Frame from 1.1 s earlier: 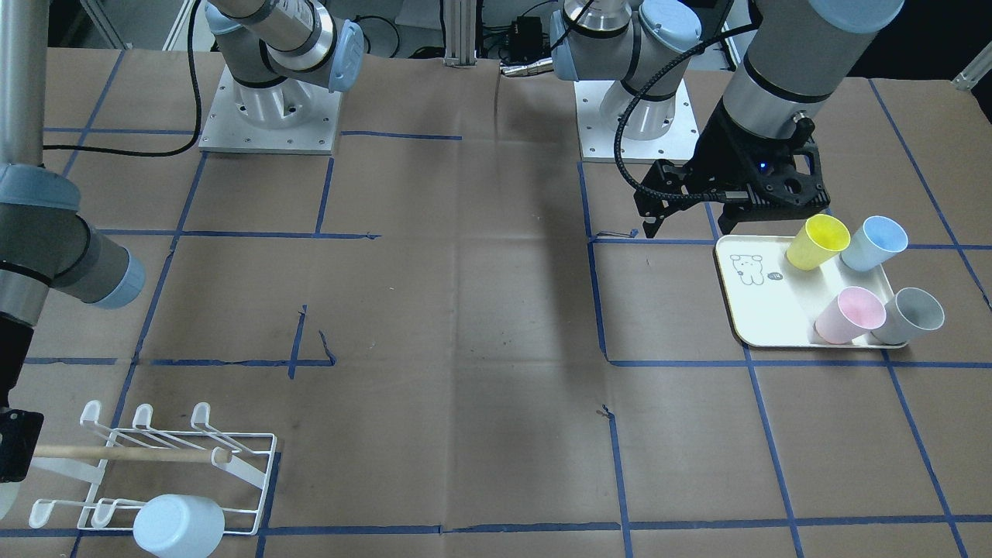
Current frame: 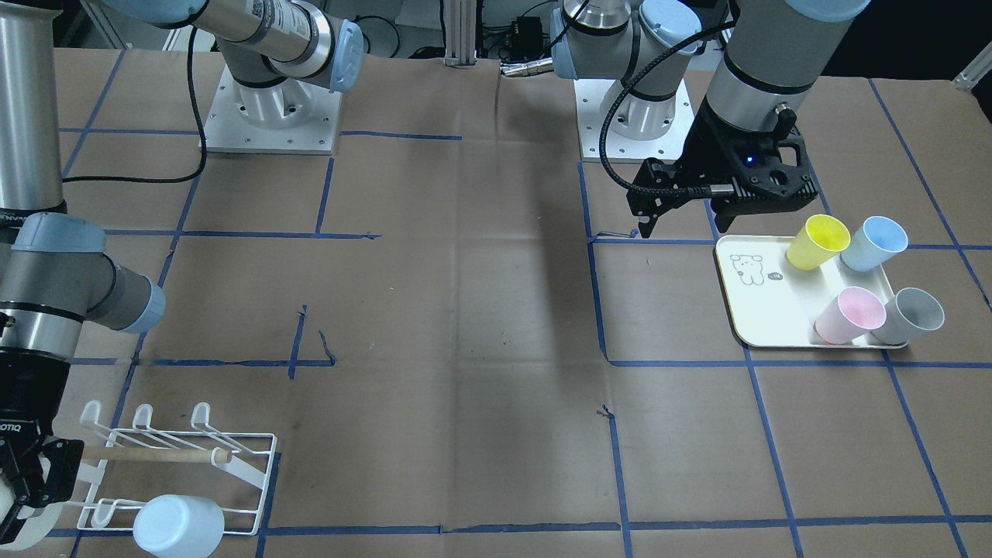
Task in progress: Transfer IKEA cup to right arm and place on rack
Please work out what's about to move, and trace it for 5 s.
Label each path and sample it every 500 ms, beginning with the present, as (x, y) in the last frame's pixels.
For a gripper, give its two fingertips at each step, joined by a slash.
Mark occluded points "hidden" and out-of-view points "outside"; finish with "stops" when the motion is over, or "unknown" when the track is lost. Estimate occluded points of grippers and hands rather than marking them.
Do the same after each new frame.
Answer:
white cup: (15, 513) (23, 509) (36, 509) (53, 512) (65, 515) stops
robot's right gripper: outside (17, 546)/outside (17, 534)/outside (24, 526)/outside outside outside (125, 405)/(40, 410) (241, 295)/(163, 299) (293, 195)/(219, 196) (314, 184)/(243, 185) (296, 190)/(223, 187)

